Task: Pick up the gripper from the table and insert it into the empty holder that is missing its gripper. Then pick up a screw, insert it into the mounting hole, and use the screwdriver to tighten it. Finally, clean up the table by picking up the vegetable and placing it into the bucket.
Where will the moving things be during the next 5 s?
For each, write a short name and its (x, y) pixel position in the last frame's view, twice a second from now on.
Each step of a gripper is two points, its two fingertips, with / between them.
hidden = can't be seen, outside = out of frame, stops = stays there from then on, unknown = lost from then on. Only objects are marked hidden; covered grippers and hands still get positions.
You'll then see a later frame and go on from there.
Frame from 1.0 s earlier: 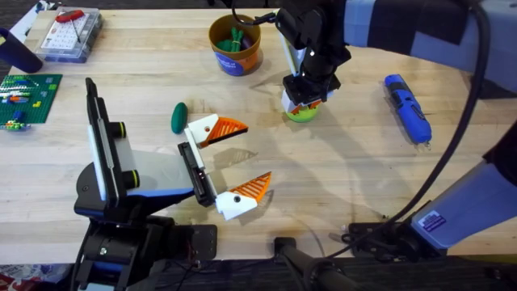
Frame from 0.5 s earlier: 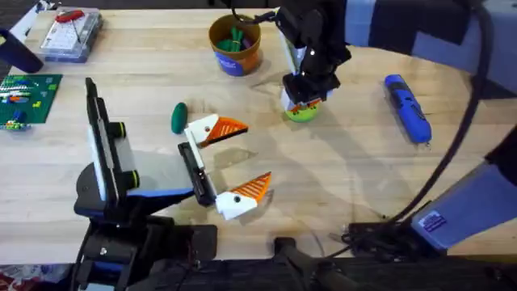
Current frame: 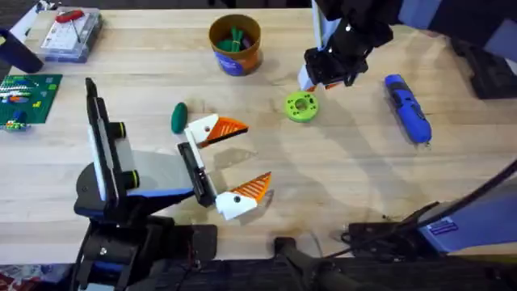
robot's right gripper: (314, 89)/(325, 86) (312, 100)/(322, 98) (310, 101)/(320, 99) (306, 103)/(316, 101) (307, 97)/(317, 96) (307, 101)/(317, 99) (308, 102)/(317, 99) (308, 102)/(318, 100) (312, 101)/(315, 100) (313, 101)/(313, 101) (320, 97)/(320, 97)

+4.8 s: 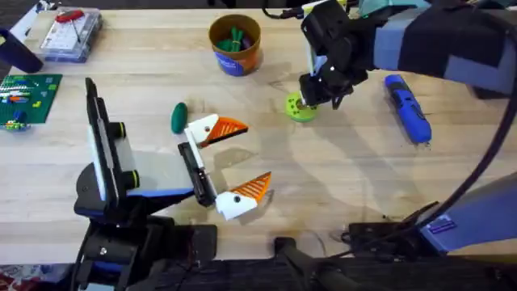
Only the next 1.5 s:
robot's right gripper: (315, 101)/(315, 101) (330, 70)/(330, 70) (322, 49)/(322, 49) (258, 56)/(258, 56)

